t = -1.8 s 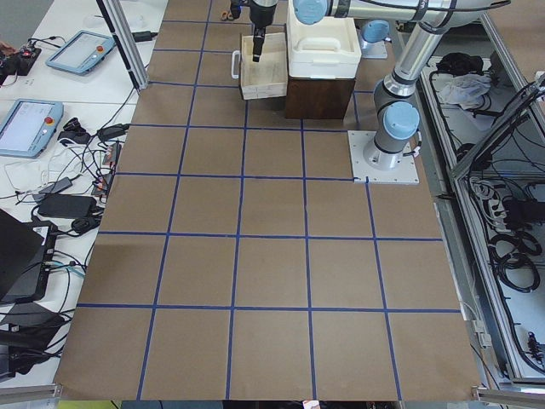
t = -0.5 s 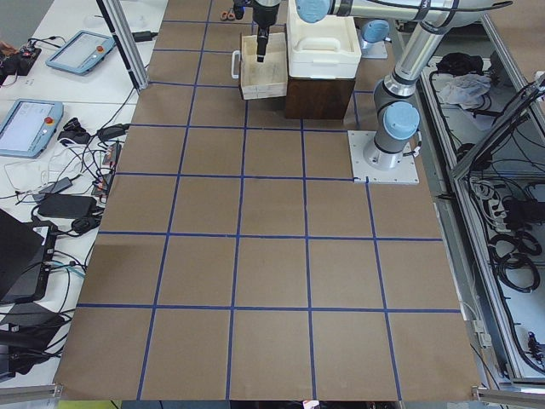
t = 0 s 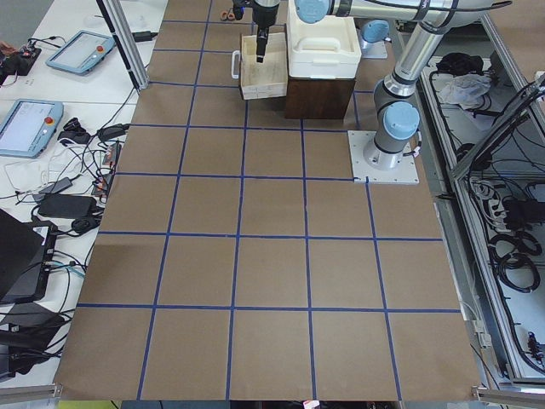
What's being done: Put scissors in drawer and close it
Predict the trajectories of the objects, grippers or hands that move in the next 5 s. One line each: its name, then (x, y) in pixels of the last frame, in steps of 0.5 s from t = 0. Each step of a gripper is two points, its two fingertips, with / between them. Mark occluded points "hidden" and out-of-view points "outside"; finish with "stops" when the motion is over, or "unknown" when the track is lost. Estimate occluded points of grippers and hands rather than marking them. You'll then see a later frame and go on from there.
robot's right gripper: outside outside outside outside outside outside outside outside (242, 0)/outside (242, 6)/(227, 5) (241, 8)/(226, 8)

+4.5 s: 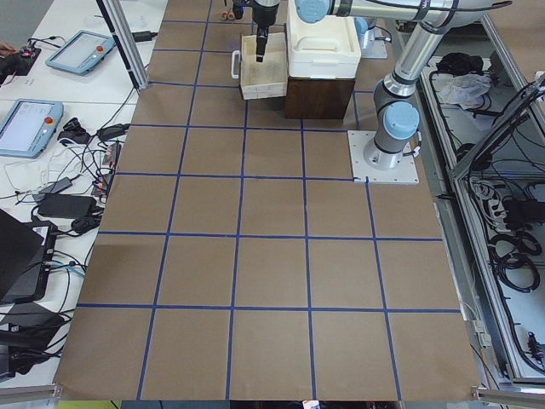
orange-handled scissors: (228, 13) (229, 12) (230, 12) (231, 11) (230, 8) (230, 5) (233, 10) (239, 22) (246, 35) (251, 44) (256, 54)
robot's right gripper: (242, 6)/(227, 5) (241, 8)/(226, 8) (240, 11)/(225, 11) (237, 13)/(229, 12) (235, 8)/(229, 8) (234, 1)/(227, 1) (235, 6)/(228, 6) (243, 19)/(236, 18) (253, 35)/(245, 34) (263, 49)/(255, 47) (267, 57)/(259, 56)

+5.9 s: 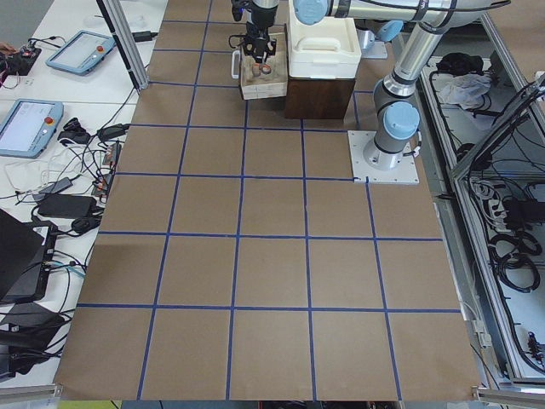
robot's left gripper: (259, 64)/(261, 46) (259, 64)/(261, 47) (258, 65)/(260, 48) (258, 65)/(260, 47) (258, 65)/(259, 47) (251, 70)/(252, 52) (232, 63)/(233, 48) (218, 62)/(219, 48) (218, 75)/(220, 62) (224, 80)/(226, 68) (230, 81)/(232, 68)
robot's right gripper: (265, 64)/(257, 64) (265, 65)/(256, 65) (268, 55)/(248, 53) (259, 32)/(242, 23) (260, 11)/(248, 1) (259, 2)/outside outside outside outside outside outside

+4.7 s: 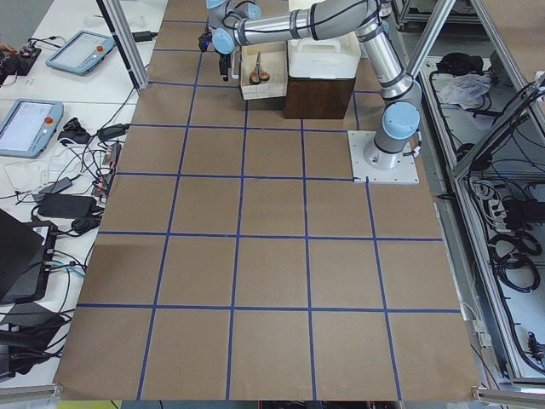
orange-handled scissors: (259, 70) (260, 69) (263, 68) (267, 68) (274, 67) (279, 67) hidden hidden hidden hidden hidden
wooden drawer with white handle: (263, 66) (265, 65) (267, 65) (272, 64) (280, 64) (289, 64) (298, 63) (306, 63) stops
robot's left gripper: (226, 81)/(228, 69) (231, 80)/(233, 67) (233, 77)/(235, 64) (237, 73)/(239, 60) (245, 71)/(246, 58) (256, 72)/(258, 60) (267, 72)/(268, 60) (273, 69)/(275, 58) (249, 61)/(252, 49) (239, 41)/(242, 29) (238, 40)/(239, 27)

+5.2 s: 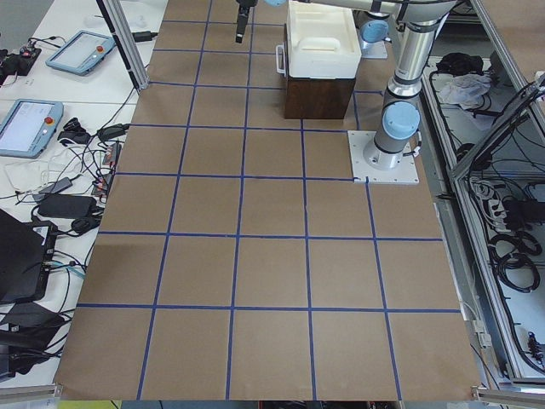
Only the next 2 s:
robot's left gripper: (240, 45)/(242, 32) (263, 60)/(263, 46) (260, 65)/(259, 48) stops

